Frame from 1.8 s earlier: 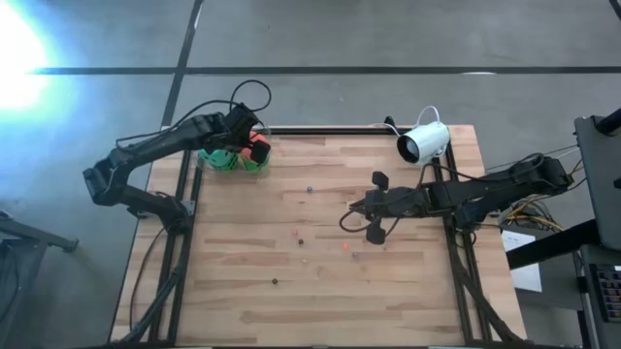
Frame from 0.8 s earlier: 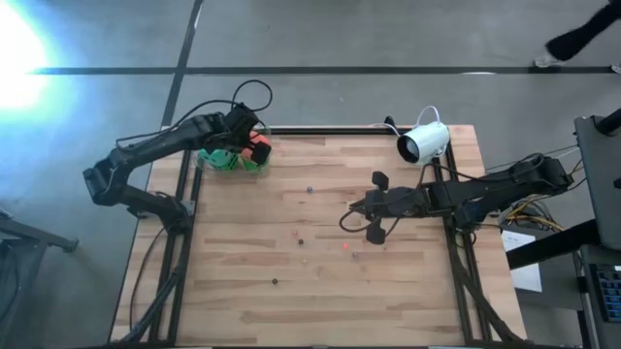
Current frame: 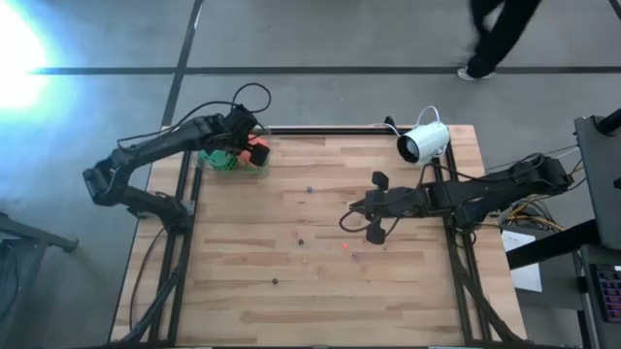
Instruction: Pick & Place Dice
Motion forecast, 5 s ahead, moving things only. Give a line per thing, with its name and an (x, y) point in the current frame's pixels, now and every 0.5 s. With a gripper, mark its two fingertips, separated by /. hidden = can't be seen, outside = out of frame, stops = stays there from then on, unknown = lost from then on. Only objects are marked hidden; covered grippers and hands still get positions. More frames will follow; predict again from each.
robot's left gripper: (243, 142)/(261, 152) (242, 141)/(261, 151) (243, 141)/(260, 150) (239, 137)/(259, 147) (237, 139)/(258, 146) (232, 141)/(254, 147) (235, 142)/(256, 148) (232, 135)/(254, 142) (233, 142)/(251, 157) (259, 202)/(266, 230) (271, 241)/(271, 269)

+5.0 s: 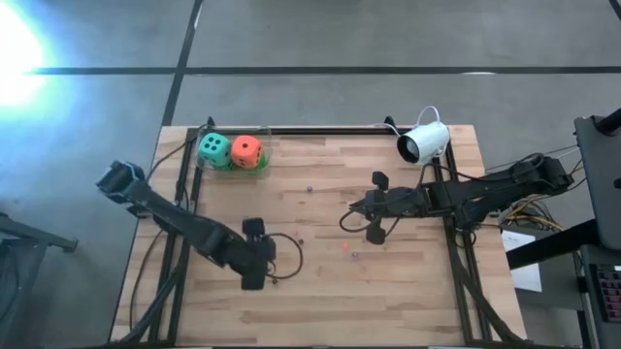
robot's left gripper: (271, 241)/(271, 269) (275, 254)/(274, 281) (275, 257)/(274, 285) (278, 266)/(278, 283) (277, 275)/(273, 287) (279, 278)/(273, 289) stops

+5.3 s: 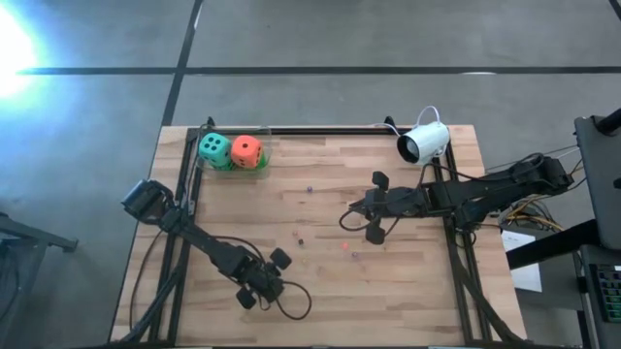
robot's left gripper: (279, 281)/(276, 285) (281, 278)/(279, 282) (285, 269)/(283, 273) (292, 235)/(291, 240) (281, 172)/(283, 177) (247, 129)/(251, 131) (243, 128)/(247, 131) (237, 124)/(245, 128) (256, 134)/(263, 140) (282, 199)/(281, 210) (287, 220)/(287, 230)

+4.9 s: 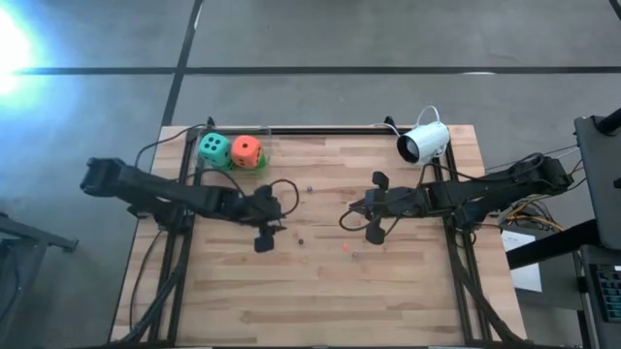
robot's left gripper: (286, 218)/(286, 228) (292, 226)/(293, 236) (296, 228)/(297, 238) (295, 229)/(296, 238) (295, 232)/(296, 236) (294, 226)/(295, 229) (267, 178)/(269, 181) (244, 140)/(247, 141) (232, 132)/(234, 133) stops

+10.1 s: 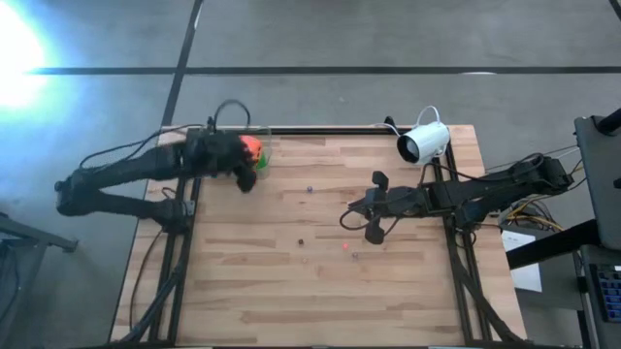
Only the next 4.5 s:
robot's left gripper: (254, 154)/(259, 160) (273, 204)/(276, 212) (289, 215)/(293, 223) (300, 225)/(303, 233) (303, 230)/(306, 237) (303, 230)/(306, 238) (302, 239)/(304, 246) stops

